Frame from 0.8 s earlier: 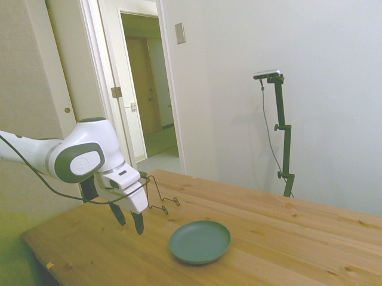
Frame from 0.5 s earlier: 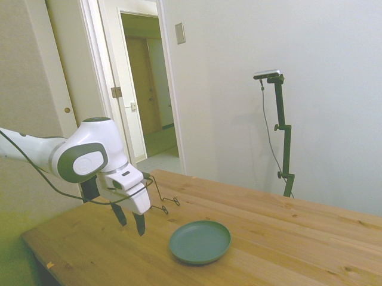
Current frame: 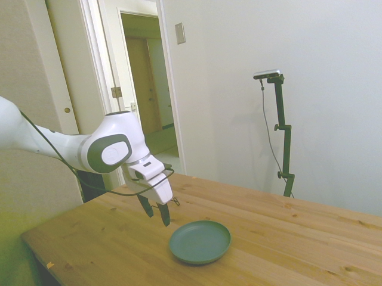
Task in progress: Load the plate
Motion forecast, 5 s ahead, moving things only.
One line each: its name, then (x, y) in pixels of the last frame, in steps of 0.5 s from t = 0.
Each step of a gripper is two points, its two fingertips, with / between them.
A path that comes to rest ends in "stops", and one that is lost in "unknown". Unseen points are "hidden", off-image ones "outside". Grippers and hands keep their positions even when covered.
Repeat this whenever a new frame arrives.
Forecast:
green plate: (200, 242) (200, 242) (200, 242) (200, 242) (200, 242) (200, 242) (202, 245) (190, 241) (167, 215) (151, 190) (150, 174)
gripper: (167, 222)/(152, 214) (178, 228)/(165, 222) (180, 230)/(168, 225) (182, 233)/(170, 229) (185, 234)/(173, 229) (183, 234)/(176, 231) (183, 233)/(180, 232) (172, 224)/(172, 224) (143, 196)/(143, 196) (131, 165)/(131, 165) (131, 155)/(131, 155)

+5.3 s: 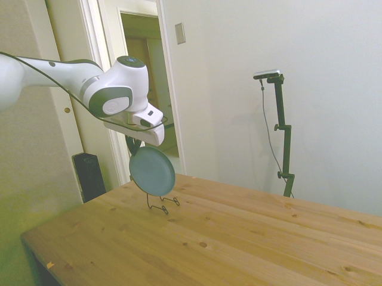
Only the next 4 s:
green plate: (152, 171) (151, 170) (150, 171) (151, 173) (152, 176) (154, 178) (155, 180) (155, 182) (156, 185)
gripper: (135, 153)/(135, 153) (133, 154)/(133, 154) (134, 154)/(134, 154) (135, 157)/(135, 157) (137, 160)/(137, 160) (139, 164)/(139, 164) (138, 166)/(138, 166) (141, 167)/(141, 167) (141, 170)/(141, 170)

